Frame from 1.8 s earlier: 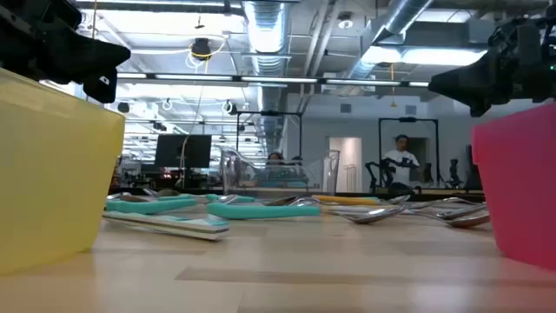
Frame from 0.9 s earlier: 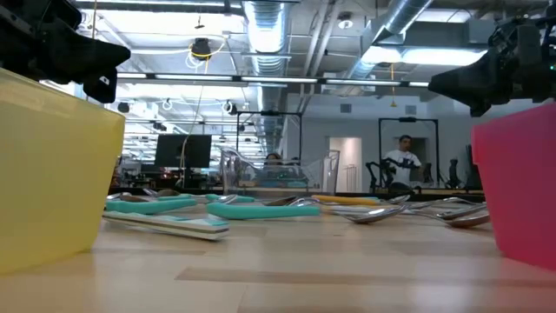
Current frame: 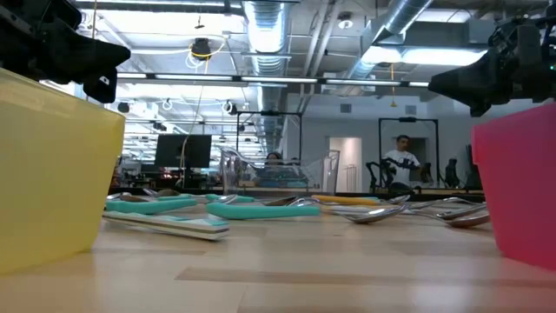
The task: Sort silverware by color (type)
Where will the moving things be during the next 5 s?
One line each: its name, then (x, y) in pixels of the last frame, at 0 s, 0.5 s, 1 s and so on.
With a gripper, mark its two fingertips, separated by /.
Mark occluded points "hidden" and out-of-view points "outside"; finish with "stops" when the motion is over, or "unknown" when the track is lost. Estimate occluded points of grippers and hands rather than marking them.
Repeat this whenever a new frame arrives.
robot's left gripper: (127, 56)/(127, 56) (127, 56)/(127, 56) (127, 56)/(127, 56) (127, 56)/(127, 56) (131, 56)/(131, 56) (138, 61)/(138, 61) (142, 63)/(142, 63) (140, 25)/(136, 17) (156, 35)/(154, 23) (177, 41)/(178, 33) (177, 31)/(178, 21)
robot's right gripper: (431, 85)/(428, 91) (431, 85)/(428, 91) (431, 85)/(428, 91) (431, 85)/(428, 91) (431, 87)/(428, 90) (431, 83)/(428, 89) (431, 85)/(428, 90) (431, 86)/(428, 91) (428, 91)/(427, 97) (441, 120)/(447, 122) (464, 148)/(469, 146)

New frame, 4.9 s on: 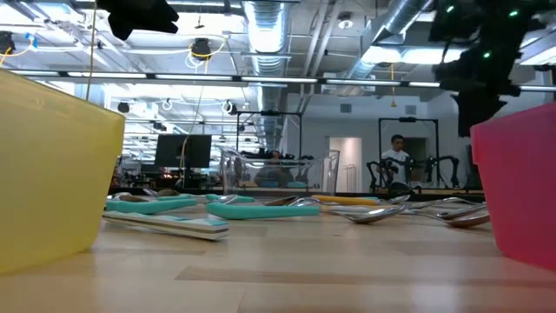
yellow-handled spoon: (472, 206) (472, 206) (472, 206) (472, 206) (462, 189) (452, 173) (415, 126) (342, 48) (239, 10) (80, 4) (12, 17)
robot's left gripper: (177, 31)/(178, 21) (173, 36)/(174, 27) (168, 42)/(167, 33) (164, 43)/(163, 31) (165, 43)/(163, 32) (165, 43)/(163, 32) (166, 45)/(167, 36) stops
robot's right gripper: (461, 138)/(467, 136) (473, 177)/(480, 170) (464, 189)/(473, 184) (465, 207)/(473, 200) (470, 211)/(472, 210) (455, 192)/(456, 192) (401, 125)/(402, 125) (330, 7)/(329, 8) outside outside outside

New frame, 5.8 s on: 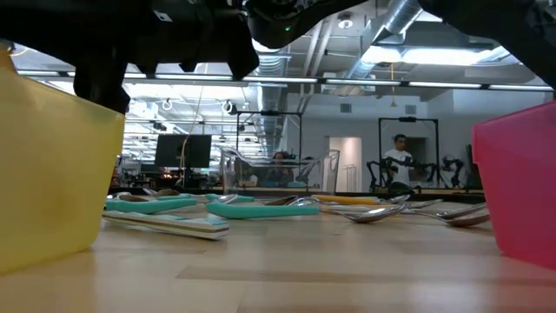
teal-handled spoon: (97, 202) (97, 202) (97, 202) (97, 202) (97, 202) (97, 202) (97, 202) (97, 202) (96, 202) hidden (183, 57)
robot's left gripper: (167, 46)/(168, 38) (167, 46)/(168, 38) (167, 46)/(168, 38) (152, 66)/(156, 60) (128, 120)/(134, 116) (86, 167)/(95, 166) (79, 190)/(89, 192) (71, 212)/(79, 218) (85, 213)/(86, 214) (124, 176)/(124, 176) (189, 70)/(190, 70)
robot's right gripper: outside outside outside (214, 16)/(210, 32) (327, 2)/(327, 8) outside (363, 4)/(363, 9) (363, 12)/(363, 17) (359, 9)/(359, 14) outside outside

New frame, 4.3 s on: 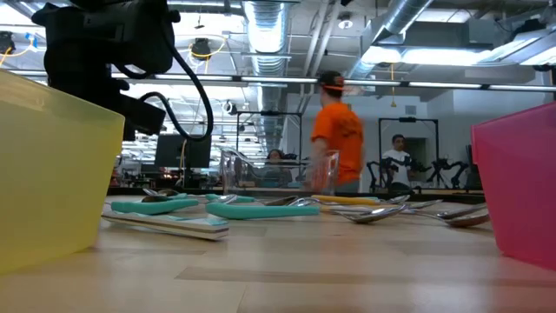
teal-handled spoon: hidden hidden (199, 50) (229, 46) (240, 57) (246, 58) (248, 60) (250, 62) (252, 64) (248, 63) (256, 76)
robot's left gripper: (96, 207)/(96, 207) (161, 118)/(162, 118) (214, 28)/(215, 27) (240, 38)/(240, 37) (253, 53)/(254, 53) (253, 53)/(254, 53) (255, 54)/(256, 54) (258, 52)/(259, 52) (262, 52)/(263, 52) (262, 51)/(269, 53) (241, 48)/(251, 50)
robot's right gripper: outside outside outside (340, 1)/(341, 9) (291, 22)/(299, 30) (271, 7)/(283, 20) (270, 6)/(282, 19) (272, 10)/(281, 20) (278, 20)/(278, 21) (276, 20)/(277, 20) (280, 29)/(281, 29)

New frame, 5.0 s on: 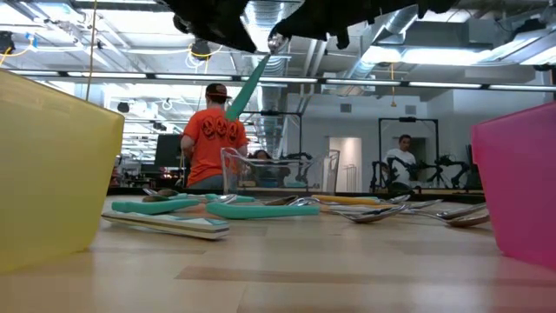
teal-handled spoon: (256, 76) (276, 54) (280, 95) (285, 135) (295, 154) (300, 155) (296, 159) (289, 164) (283, 172) (277, 189) (275, 196)
robot's left gripper: (241, 48)/(251, 50) (198, 22)/(206, 18) (170, 15)/(177, 10) (157, 29)/(164, 26) stops
robot's right gripper: (280, 29)/(281, 29) (301, 17)/(302, 17) (287, 42)/(287, 42) (277, 99)/(277, 99) (285, 117)/(285, 116) (282, 118)/(282, 117) (275, 131)/(275, 130) (265, 133)/(265, 132) (260, 133)/(260, 132) (263, 141)/(263, 139) (262, 125)/(263, 123)

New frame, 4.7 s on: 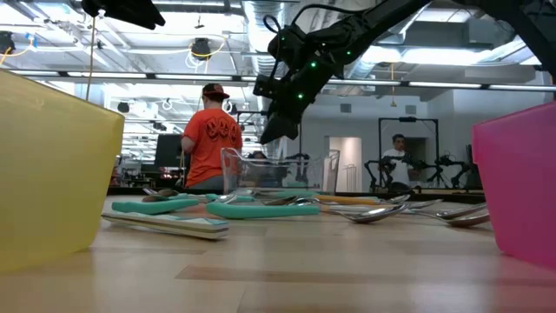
robot's left gripper: (155, 29)/(163, 26) (158, 30)/(165, 26) (170, 42)/(172, 35) (227, 64)/(220, 59) (227, 97)/(222, 95) (197, 131)/(198, 131) (165, 149)/(170, 150) (139, 167)/(150, 169) (143, 178)/(155, 178) (147, 179)/(159, 178) (143, 190)/(155, 189)
robot's right gripper: (262, 141)/(263, 139) (271, 88)/(271, 86) outside (351, 8)/(349, 10) (363, 18)/(361, 20) (370, 22)/(367, 25) (373, 24)/(370, 26) (373, 32)/(371, 34) stops

